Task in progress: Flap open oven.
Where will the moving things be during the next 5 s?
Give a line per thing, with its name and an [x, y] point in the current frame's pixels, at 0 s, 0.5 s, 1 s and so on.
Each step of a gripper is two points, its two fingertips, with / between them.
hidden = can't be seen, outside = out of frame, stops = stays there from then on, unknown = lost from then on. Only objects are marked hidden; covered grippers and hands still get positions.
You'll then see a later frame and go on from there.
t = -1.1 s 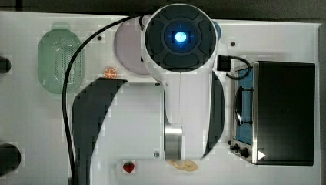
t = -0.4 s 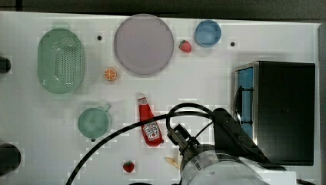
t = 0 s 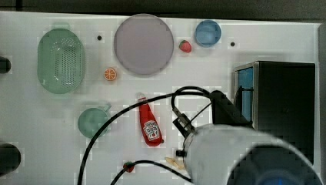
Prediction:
blue oven door with black handle: [244, 106] [244, 106] [244, 106] [244, 106] [244, 106] [244, 106] [244, 106] [233, 105] [219, 104] stops
gripper: [198, 146]/[189, 135] [213, 135]/[204, 127] [252, 116]/[241, 112] [265, 108]/[256, 107] [253, 112]/[244, 111] [254, 109]/[245, 109] [251, 106]/[243, 107] [231, 103]/[224, 103] [201, 106]/[195, 107] [197, 107]/[193, 108] [196, 101]/[192, 102]

